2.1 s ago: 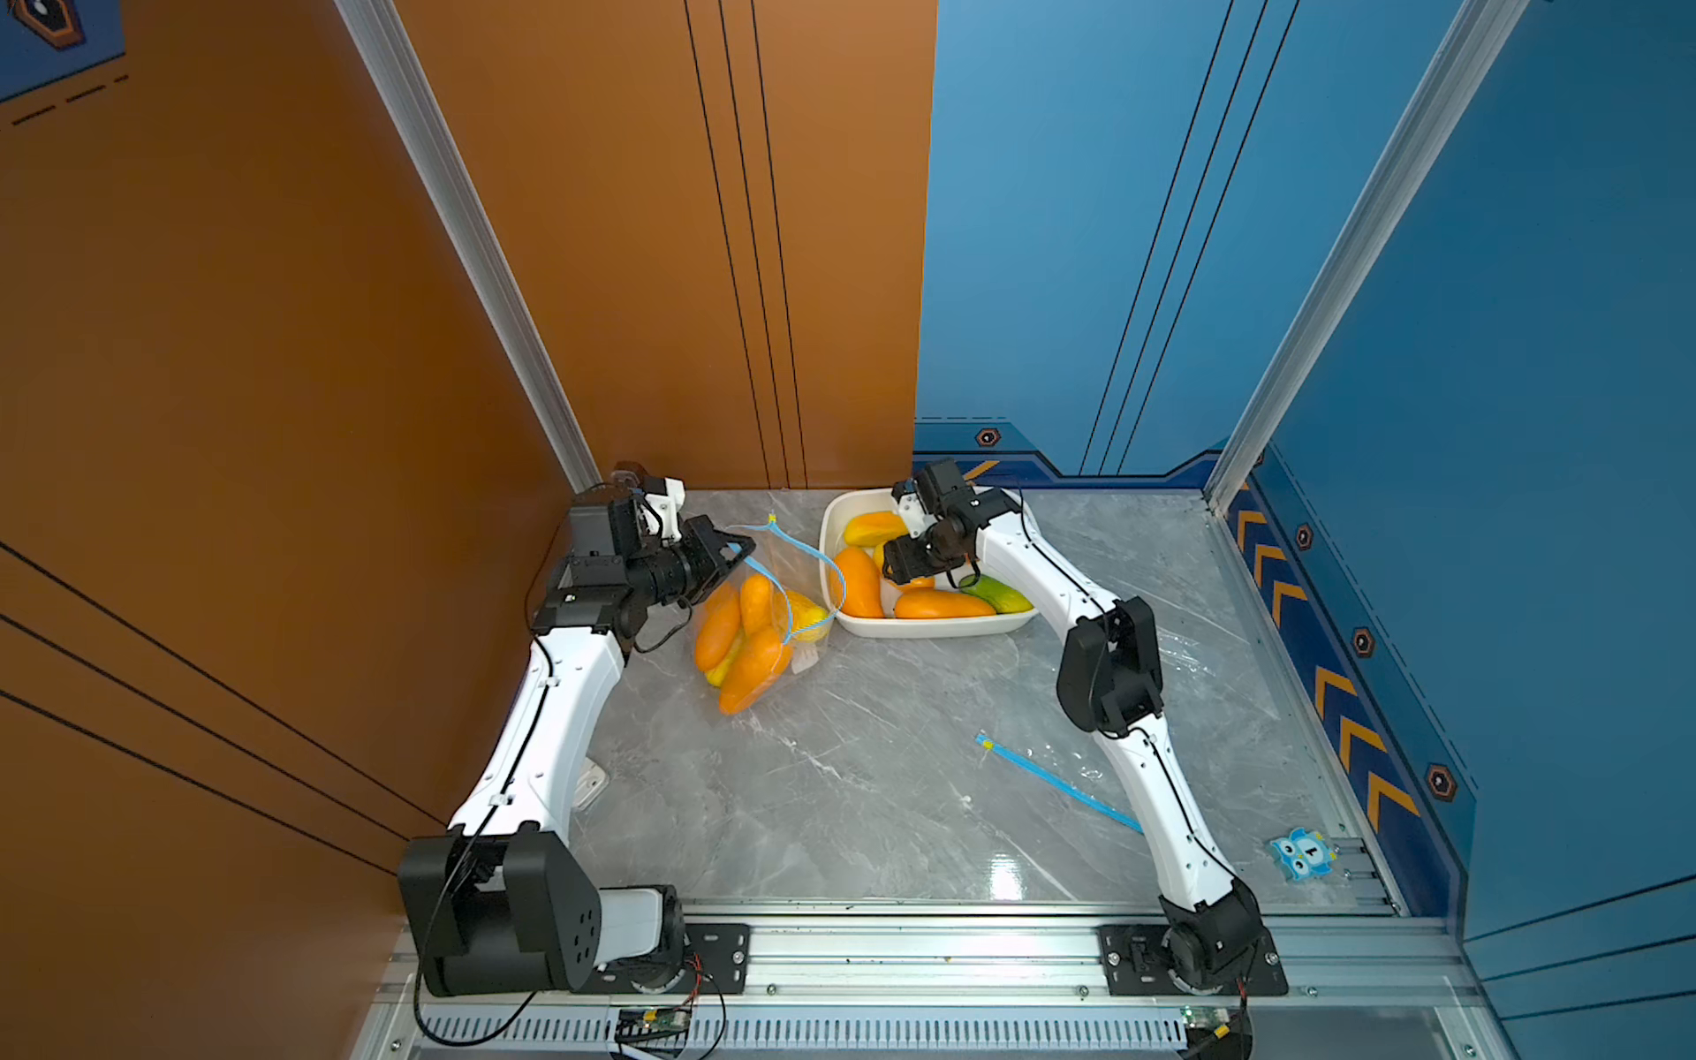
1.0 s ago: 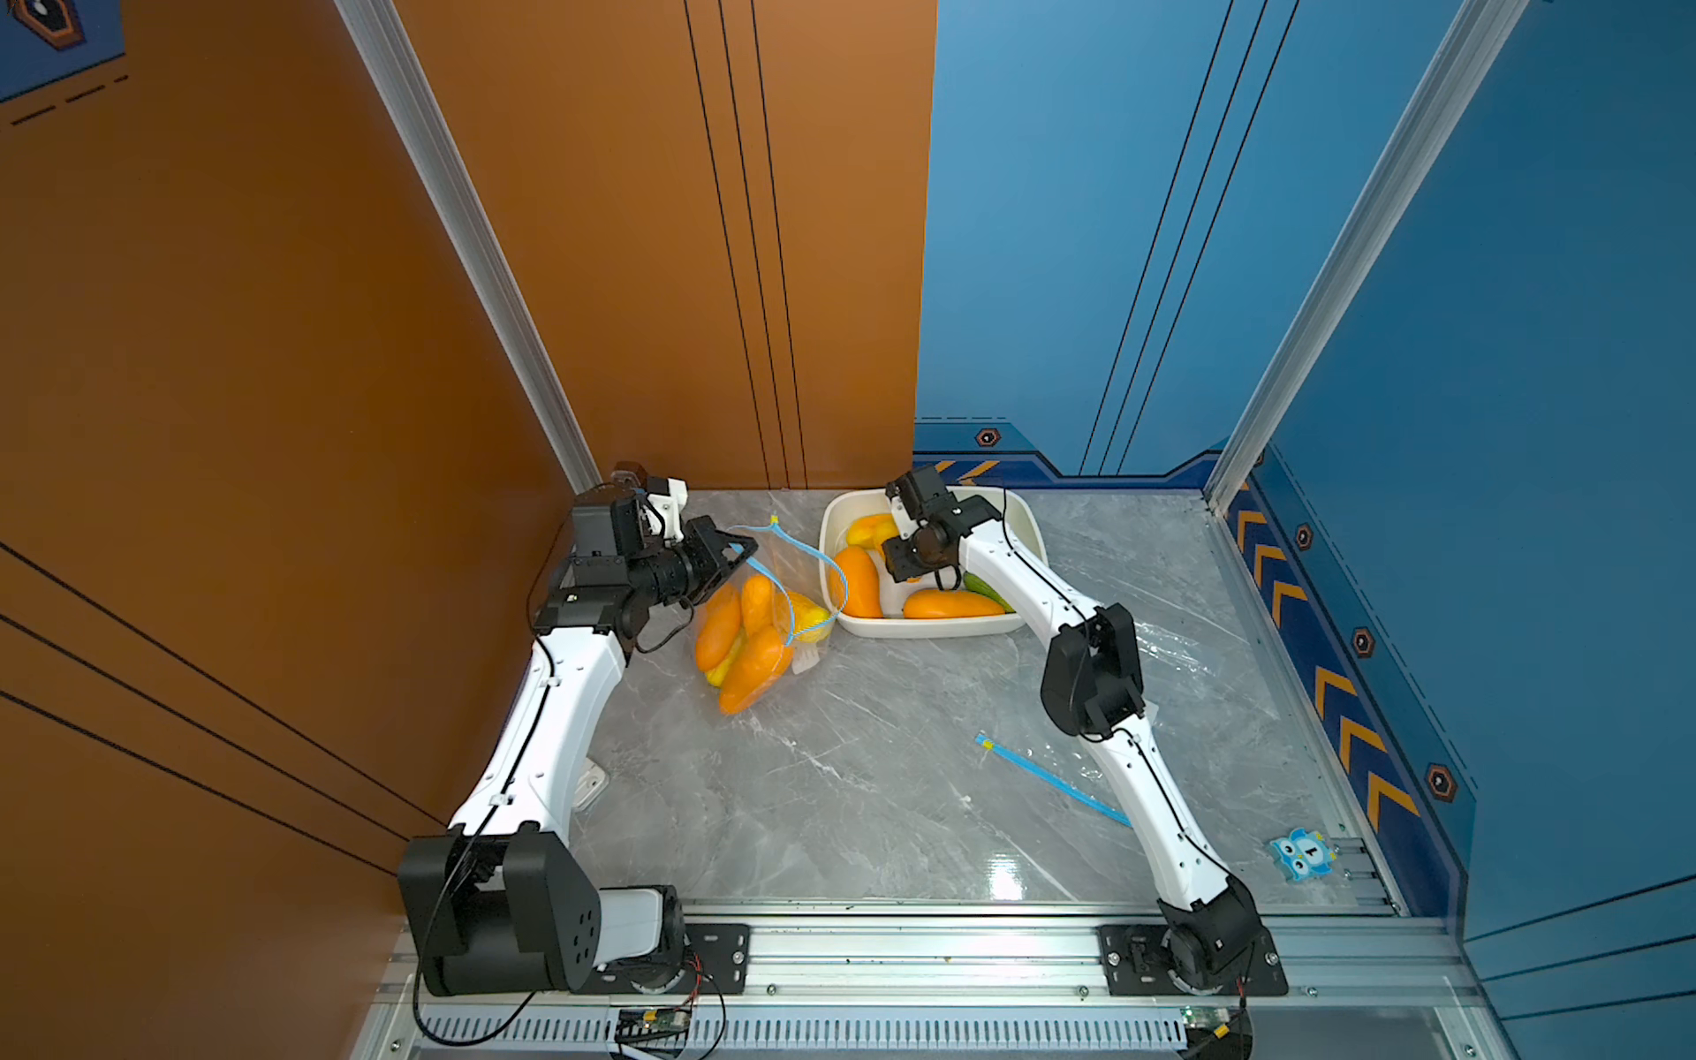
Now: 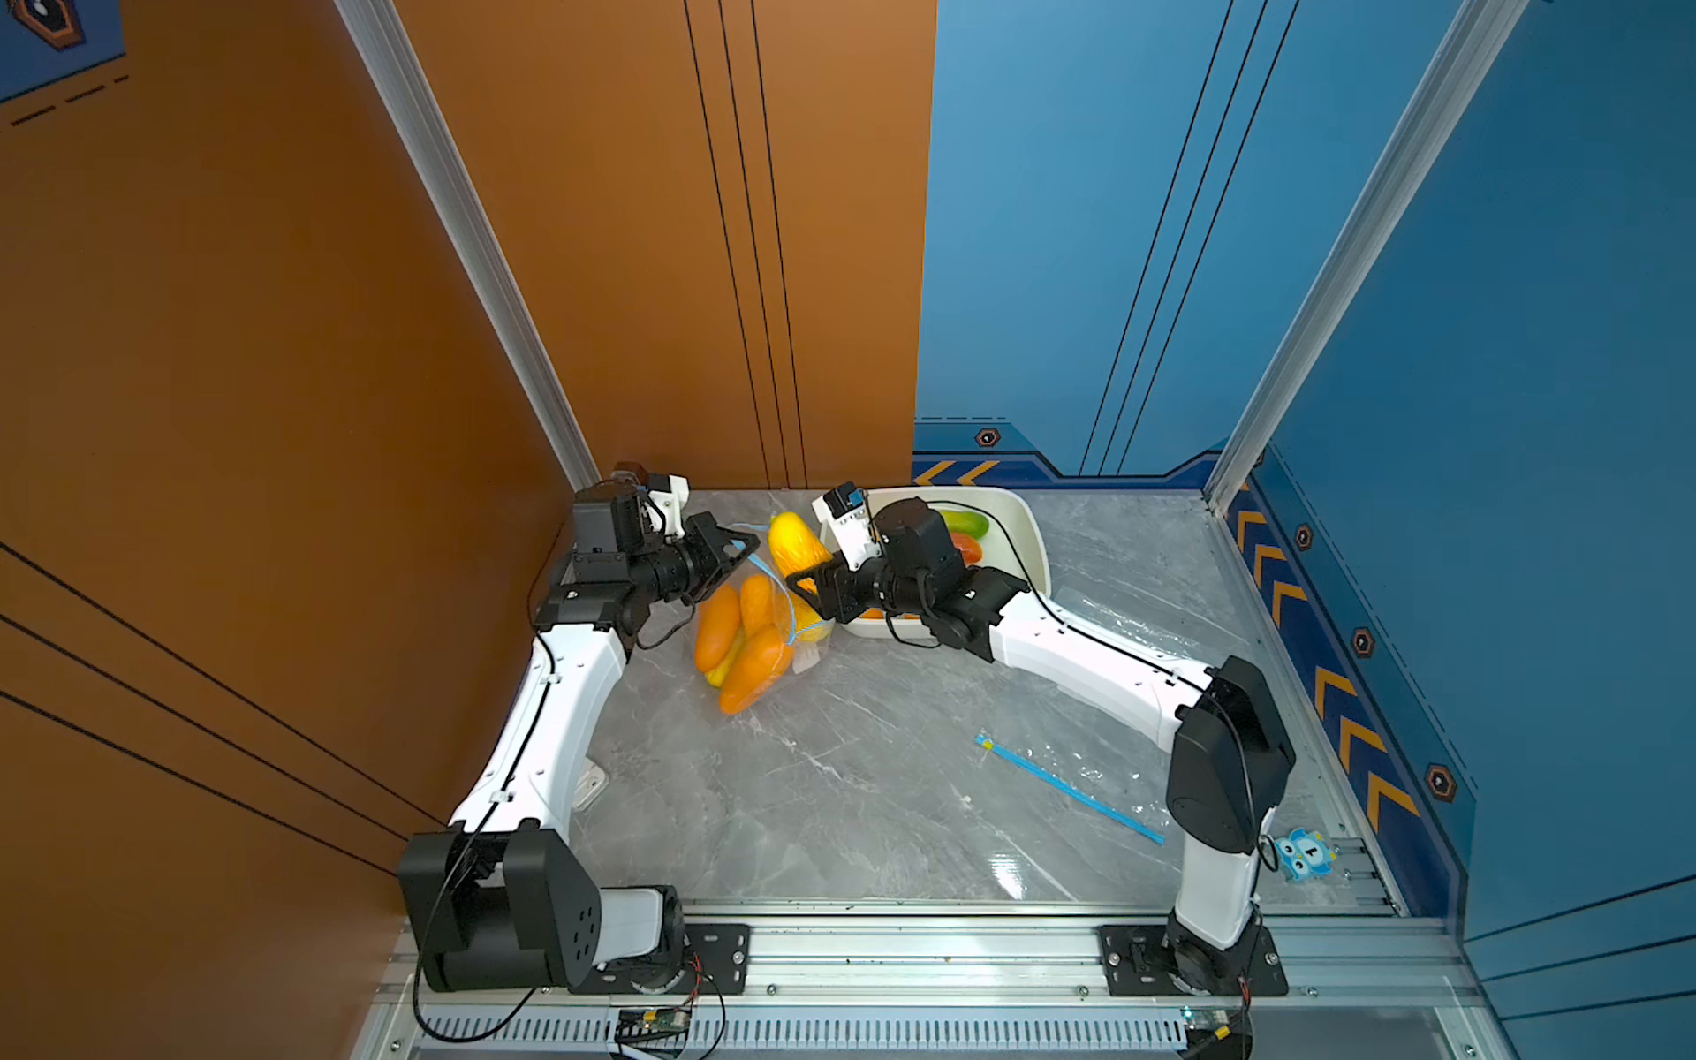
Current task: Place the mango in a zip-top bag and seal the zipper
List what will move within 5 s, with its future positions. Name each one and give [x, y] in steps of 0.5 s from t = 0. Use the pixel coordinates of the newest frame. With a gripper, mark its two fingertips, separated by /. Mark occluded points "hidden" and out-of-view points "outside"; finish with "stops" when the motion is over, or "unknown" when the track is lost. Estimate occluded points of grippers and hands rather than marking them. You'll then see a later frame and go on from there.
clear zip-top bag of mangoes: [763, 620] [756, 618] [758, 608] [752, 611] [739, 623] [778, 626] [851, 649] [884, 654] stops
yellow mango: [798, 551] [792, 574] [792, 567] [784, 558] [761, 573] [776, 609] [846, 659] [884, 670] stops
robot's left gripper: [757, 540]/[757, 540] [756, 539]/[756, 538] [749, 525]/[750, 524] [733, 525]/[734, 524] [735, 544]/[736, 543] [648, 558]/[675, 508] [696, 540]/[729, 521] [794, 563]/[817, 585] [820, 546]/[832, 571] [853, 548]/[857, 563] [847, 551]/[850, 566]
robot's right gripper: [789, 581]/[817, 565] [778, 603]/[813, 578] [809, 594]/[857, 572] [774, 628]/[823, 607] [777, 585]/[792, 579] [786, 572]/[787, 571] [914, 599]/[915, 598] [960, 602]/[961, 601] stops

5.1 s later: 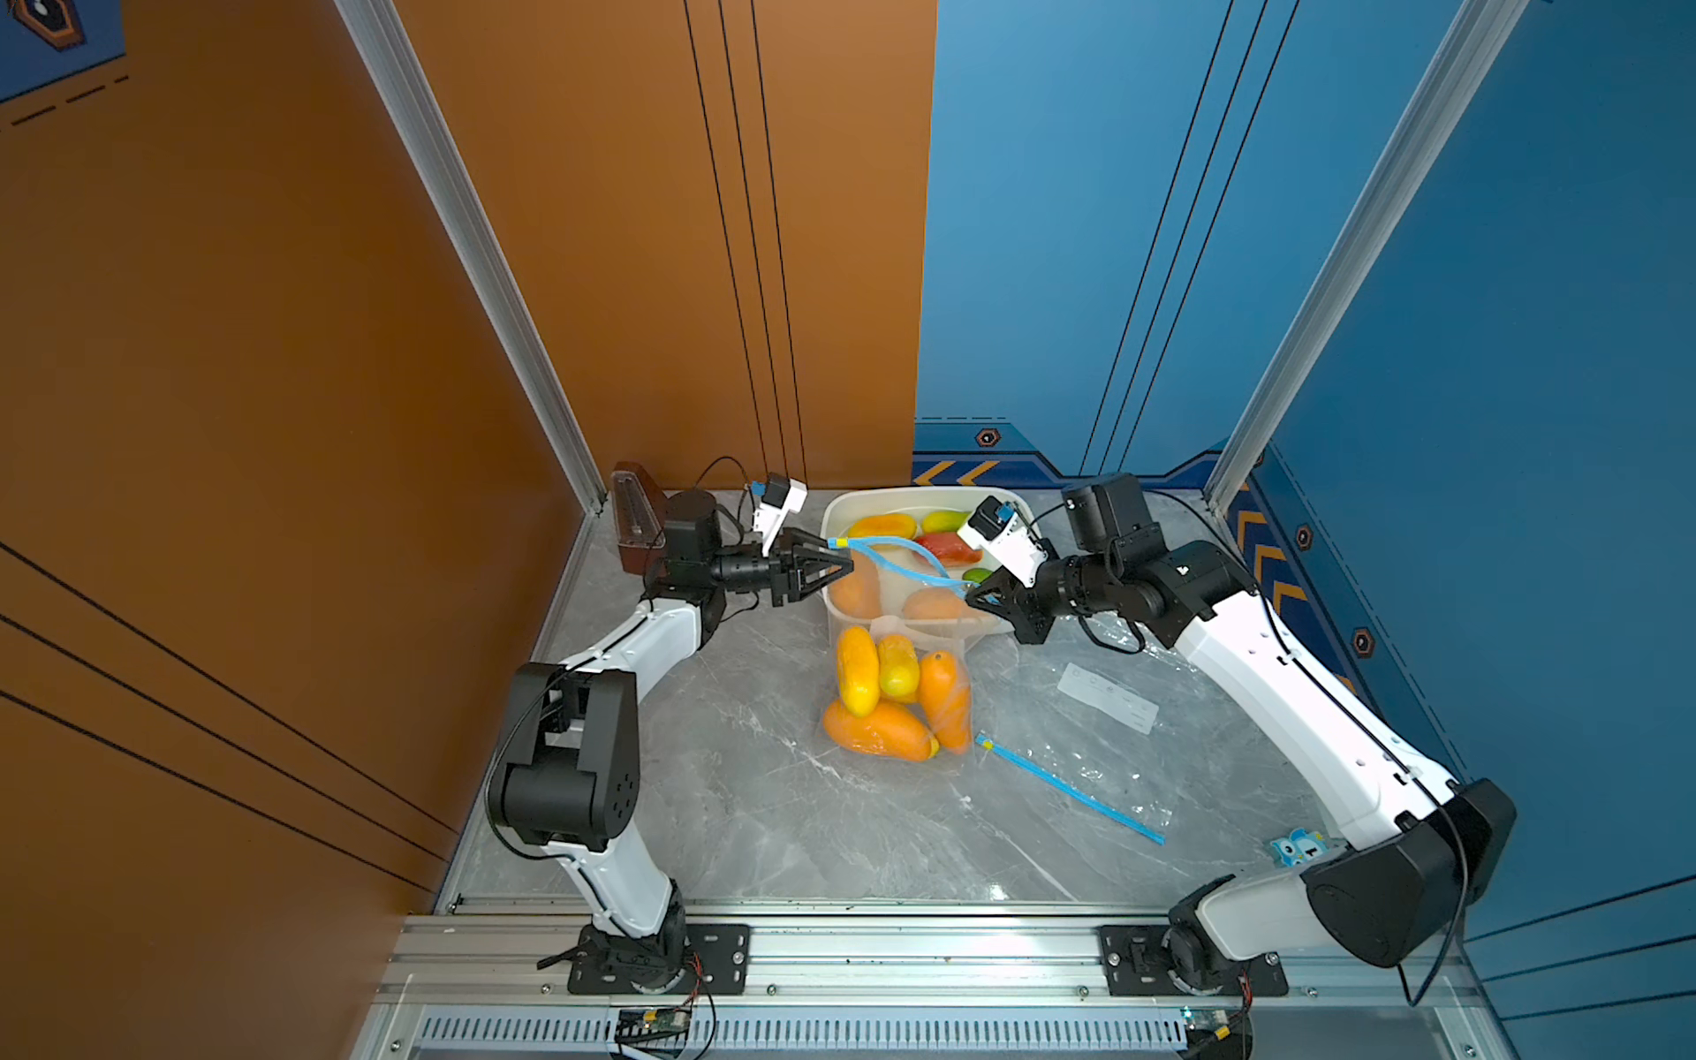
robot's left gripper: [850, 553]/[853, 566] [843, 559]/[843, 559] [836, 563]/[836, 564] [835, 571]/[835, 572] [831, 571]/[831, 571] [827, 569]/[828, 570] [827, 570]/[828, 571] [825, 569]/[825, 569] [818, 560]/[821, 570] [797, 539]/[805, 557] [817, 537]/[820, 552]
robot's right gripper: [968, 600]/[968, 599] [998, 596]/[1015, 579] [888, 562]/[913, 529] [813, 553]/[825, 532] [813, 566]/[821, 548] [821, 557]/[826, 546] [816, 558]/[823, 544] [814, 559]/[815, 555] stops

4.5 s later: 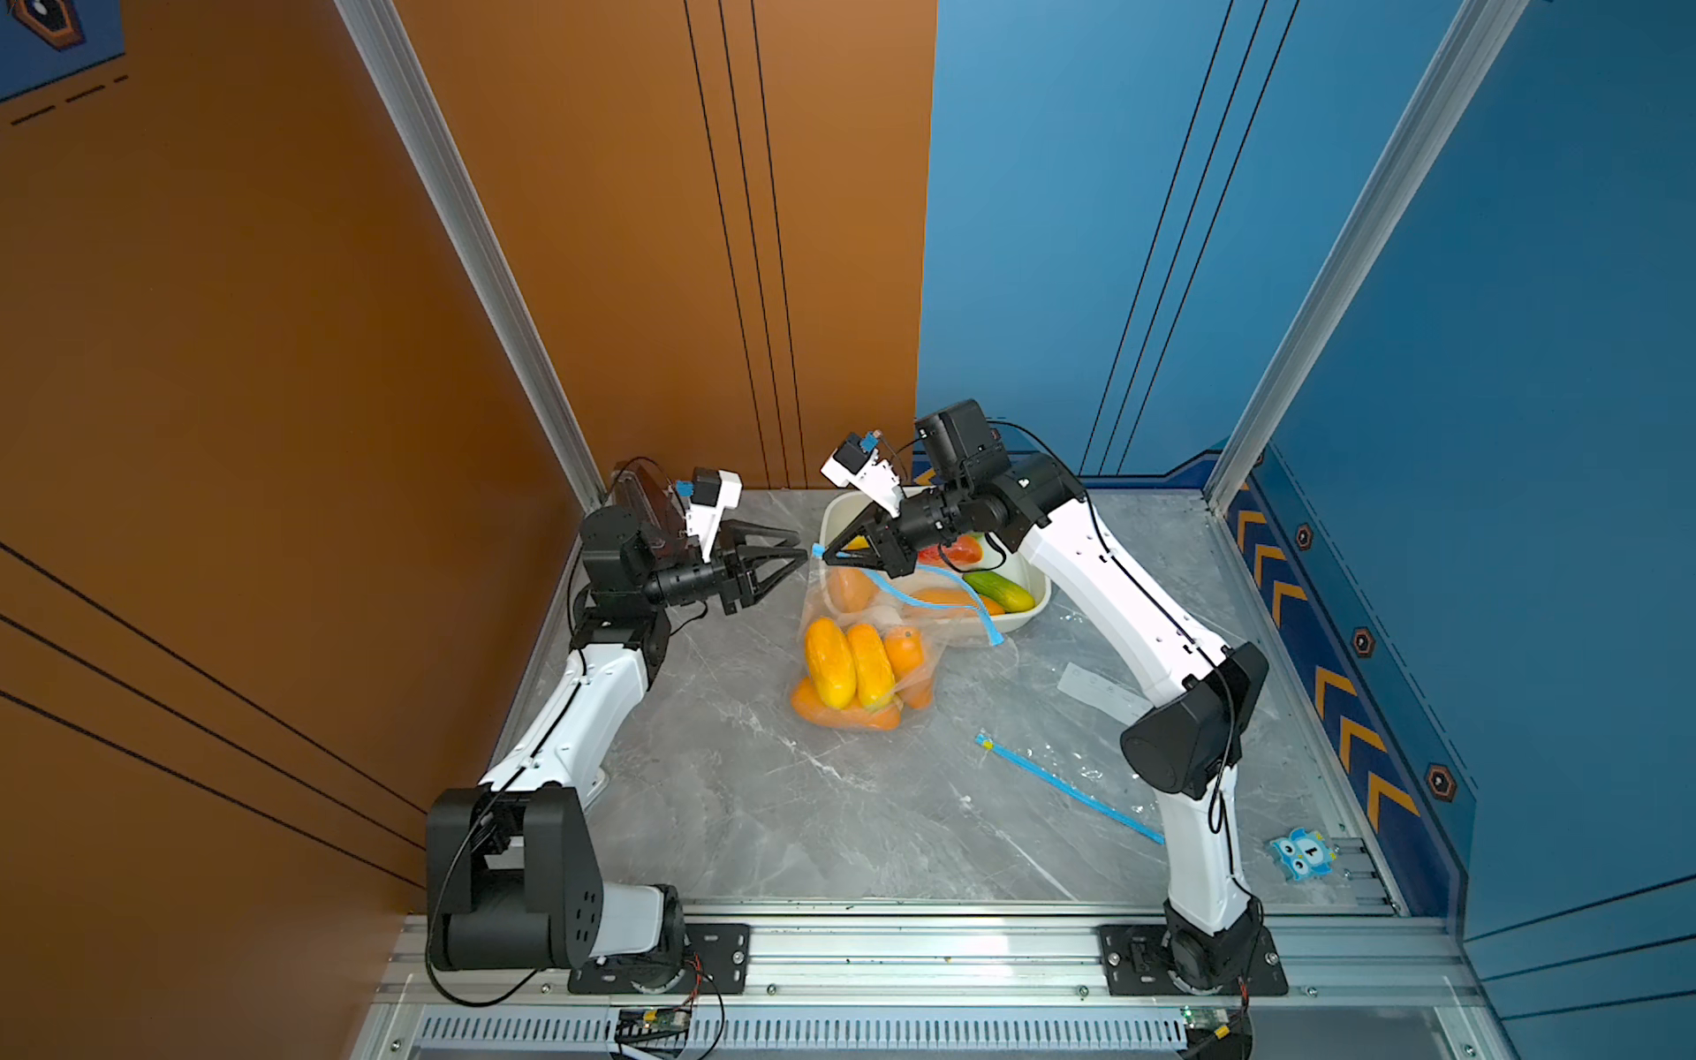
clear zip-top bag of mangoes: [880, 641] [880, 641] [880, 641] [876, 640] [864, 632] [856, 622] [858, 618] [730, 581] [687, 561] stops
yellow mango: [869, 665] [869, 665] [869, 665] [868, 664] [862, 660] [855, 651] [851, 647] [722, 610] [686, 586] [688, 574] hidden
robot's left gripper: [798, 538]/[806, 556] [817, 538]/[820, 552] [822, 549]/[822, 552] [819, 546]/[819, 546] [786, 521]/[786, 522] [768, 523]/[768, 524] [755, 518]/[755, 519] [646, 494]/[647, 494] [623, 536]/[669, 523] [618, 511]/[690, 499] [711, 569]/[775, 569]
robot's right gripper: [827, 558]/[828, 555] [826, 561]/[827, 558] [827, 561]/[828, 558] [834, 559]/[836, 556] [868, 561]/[871, 558] [915, 574]/[918, 570] [950, 577]/[953, 574] [931, 594]/[976, 558] [994, 709]/[1061, 691] [1019, 768]/[1066, 750] [1014, 766]/[1059, 745]

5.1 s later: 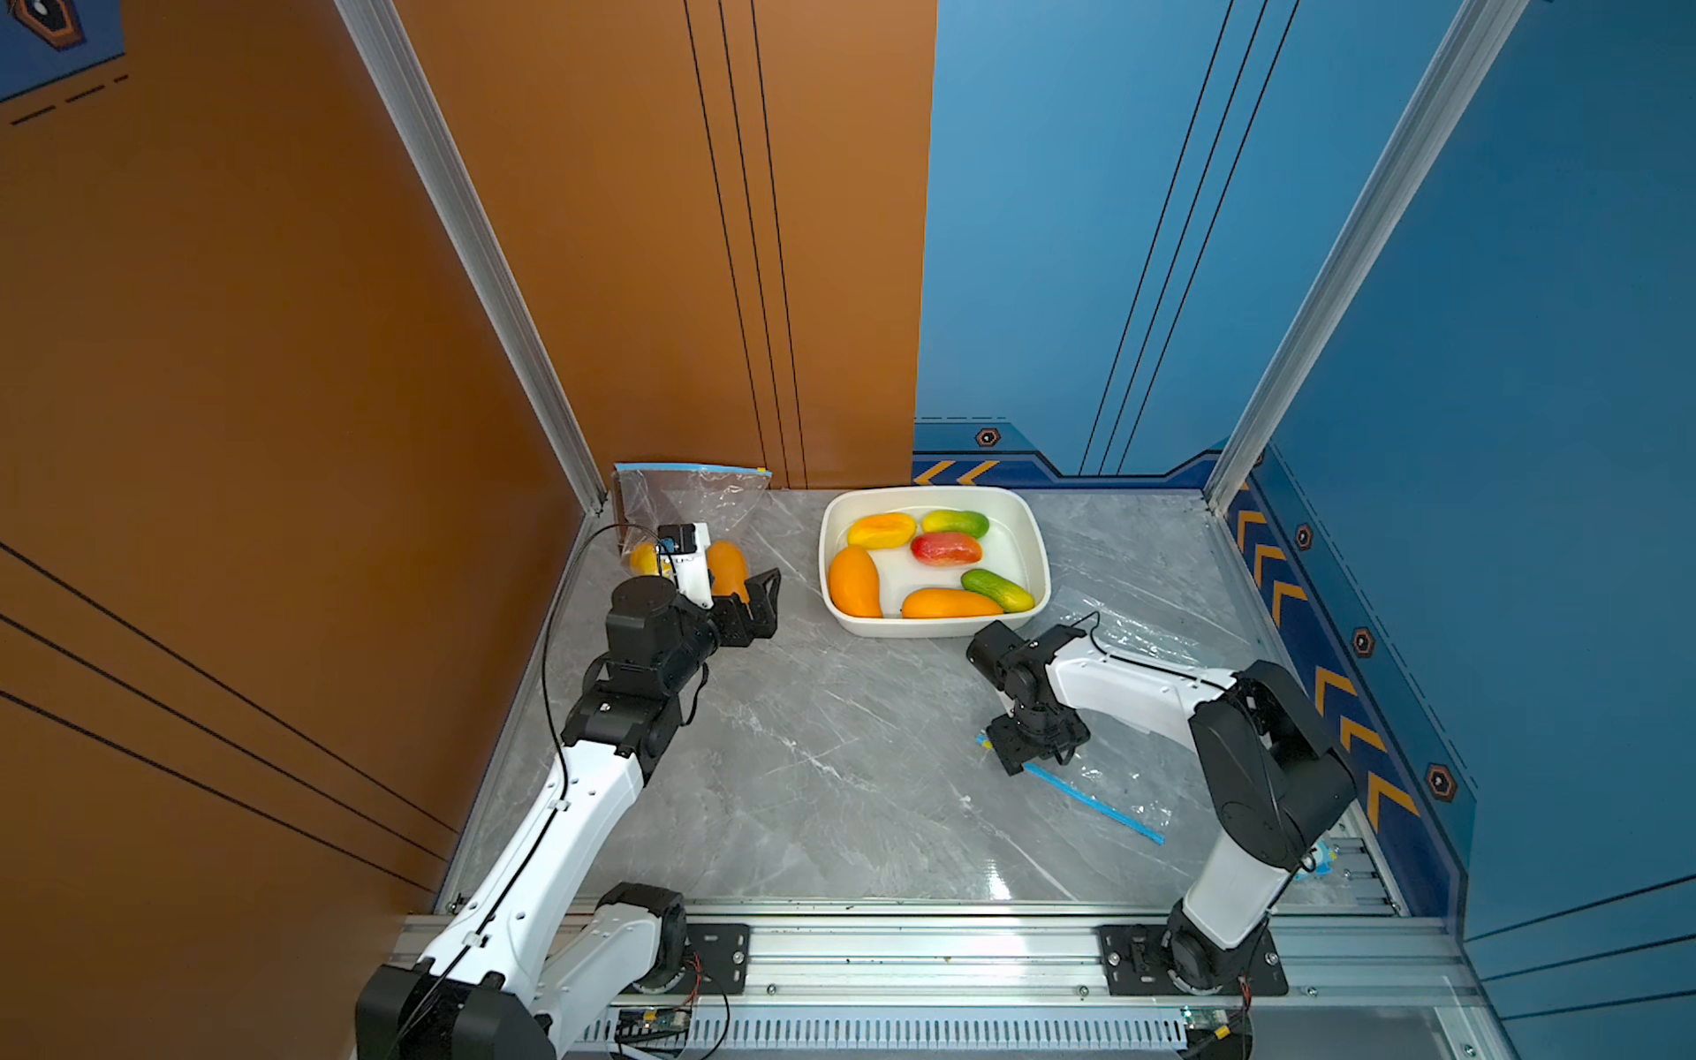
empty clear zip-top bag: [1116, 721] [1120, 710] [1129, 697] [1142, 689] [1127, 686] [1073, 673] [1050, 671] [1039, 676] [1033, 670] [920, 625] [751, 563]
robot's left gripper: [713, 574]/[778, 574] [721, 574]/[785, 576] [723, 578]/[787, 580] [724, 576]/[787, 580] [739, 578]/[800, 587] [899, 627]/[944, 660] [959, 624]/[999, 659] [971, 616]/[999, 638] [974, 619]/[998, 637] [879, 585]/[880, 586] [778, 557]/[780, 557]
robot's right gripper: [1014, 766]/[1059, 746] [1026, 755]/[1049, 743] [1037, 726]/[1057, 713] [1056, 717]/[1061, 712] [1058, 688]/[1058, 687] [1017, 637]/[1018, 637] [1004, 626]/[1005, 626] [1008, 627]/[1008, 627] [1008, 626]/[1009, 626] [960, 616]/[961, 616] [801, 558]/[802, 558]

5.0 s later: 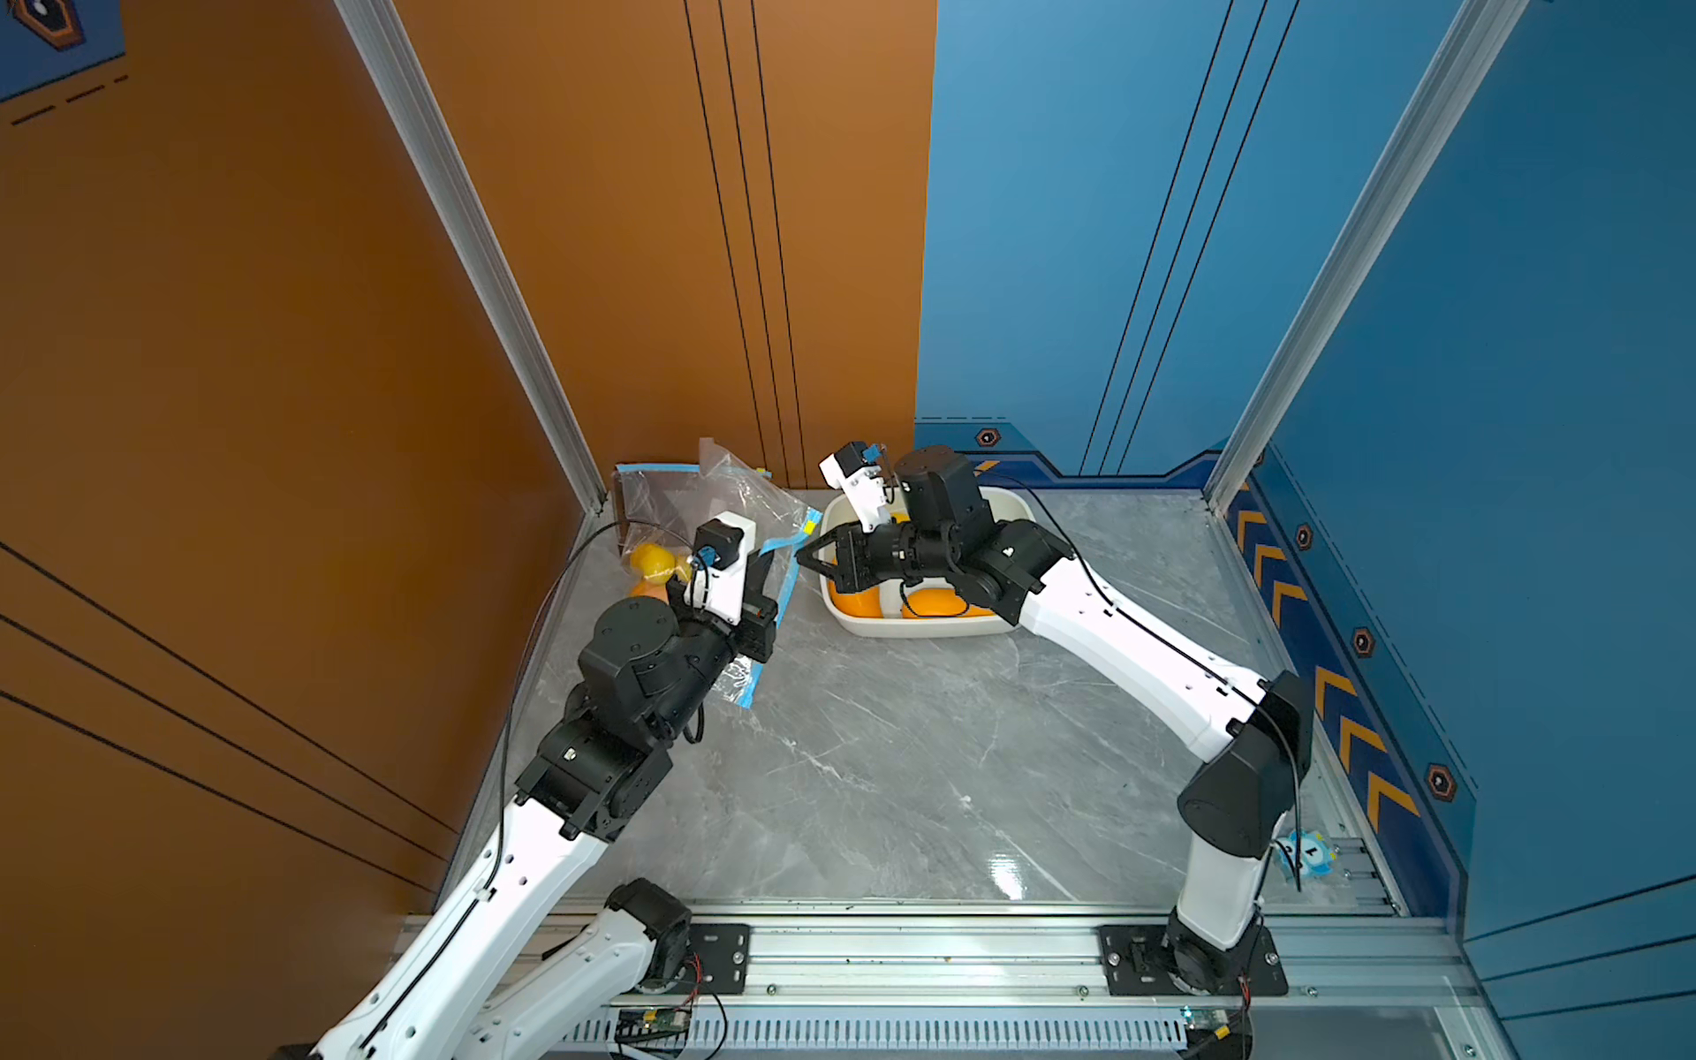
empty clear zip-top bag: [747, 559] [810, 622] [805, 635] [798, 633] [798, 633] [798, 633] [798, 631] [795, 622] [792, 610] [789, 597] [782, 583]
long orange mango: [951, 604] [951, 604] [951, 604] [953, 610] [954, 608] [962, 607] [941, 531] [888, 516] [833, 531] [817, 541] [808, 543]
robot's left gripper: [774, 552]/[776, 553] [825, 614]/[826, 614] [820, 603]/[821, 604] [817, 600]/[818, 600] [817, 600]/[819, 601] [818, 598]/[819, 598] [819, 596]/[820, 596] [825, 592]/[827, 592] [812, 564]/[813, 564] [789, 549]/[790, 549] [781, 545]/[782, 544]
robot's right gripper: [801, 557]/[801, 556] [896, 589]/[897, 589] [914, 579]/[950, 570] [929, 616]/[967, 588] [921, 614]/[949, 581] [929, 608]/[962, 576] [918, 527]/[962, 521] [815, 536]/[855, 503] [814, 519]/[851, 488] [800, 536]/[833, 503] [786, 539]/[816, 501]

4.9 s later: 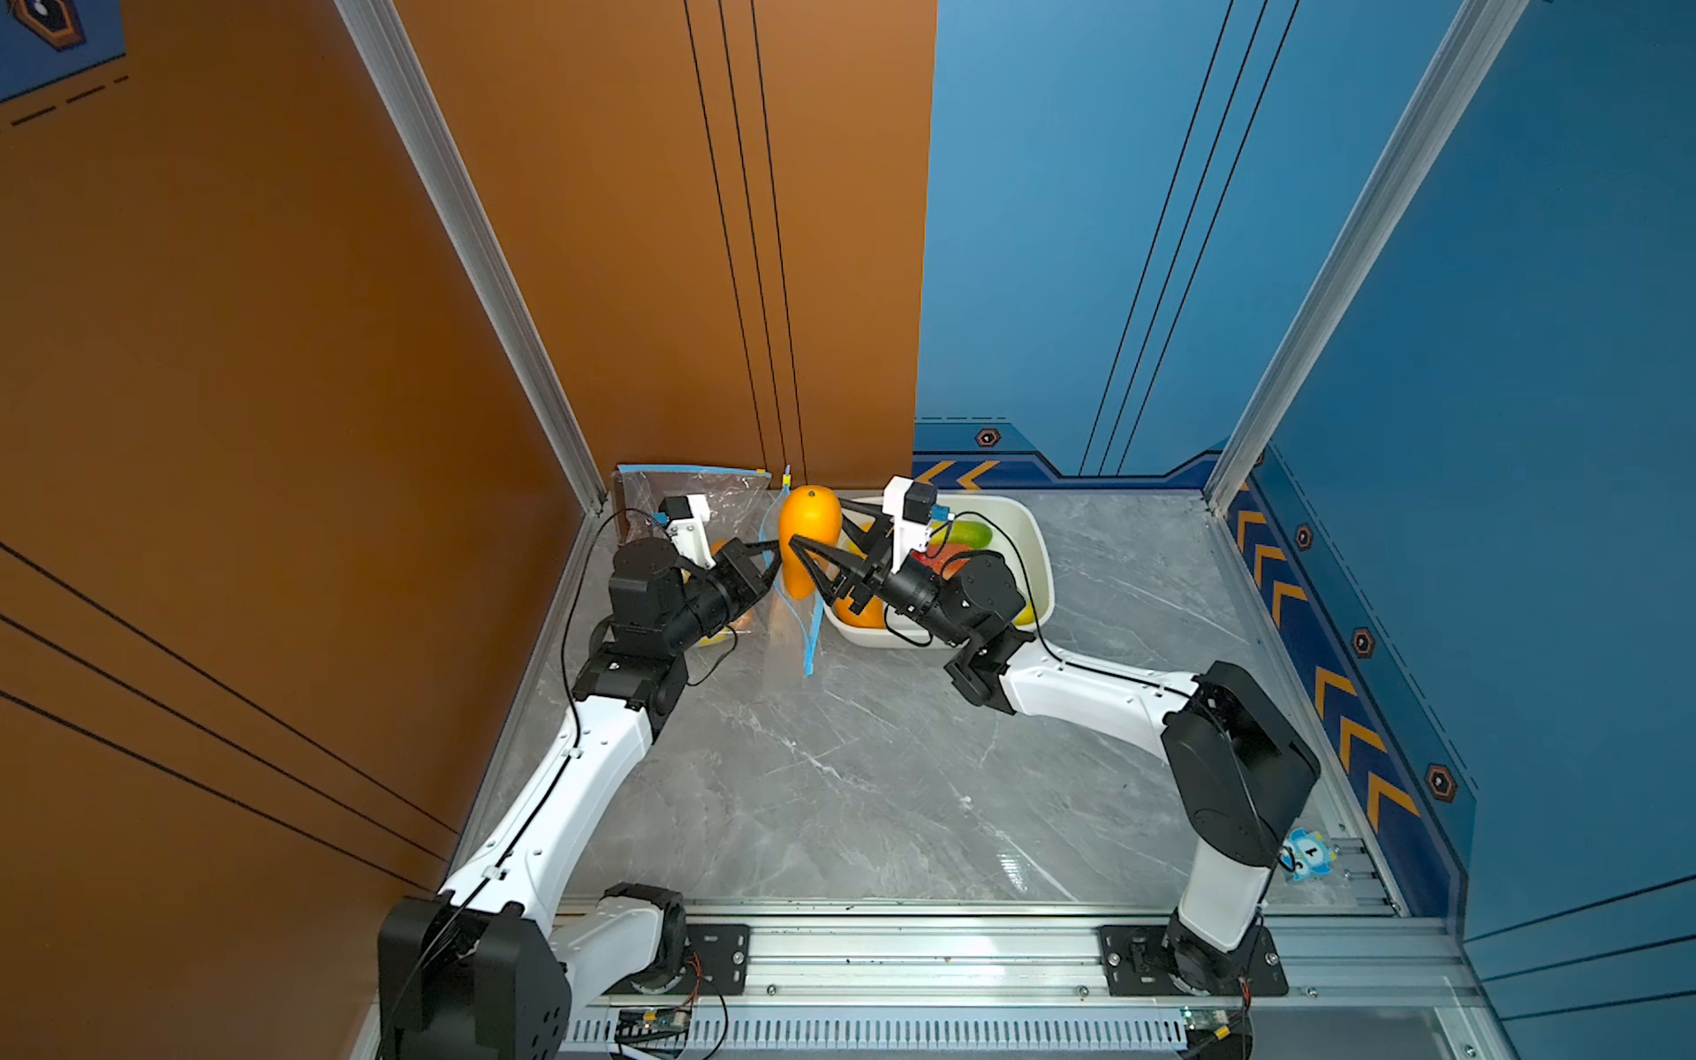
long orange mango: [808, 543] [806, 541] [803, 540] [800, 538] [785, 545] [801, 529] [803, 552] [816, 578] [892, 638] [995, 695] [1017, 710]
robot's left gripper: [784, 545]/[784, 545] [760, 534]/[760, 533] [763, 535]/[763, 535] [768, 539]/[768, 538] [765, 520]/[766, 519] [762, 515]/[763, 514] [770, 509]/[770, 508] [774, 512]/[774, 511] [788, 514]/[788, 513] [795, 555]/[795, 554] [800, 565]/[800, 564]
robot's right gripper: [793, 539]/[824, 503] [766, 563]/[794, 516] [782, 559]/[813, 515] [793, 531]/[813, 498] [780, 538]/[800, 500] [776, 552]/[810, 504] [786, 579]/[806, 526] [806, 588]/[835, 529] [838, 573]/[877, 545] [983, 644]/[1051, 640] [1000, 683]/[1067, 693]

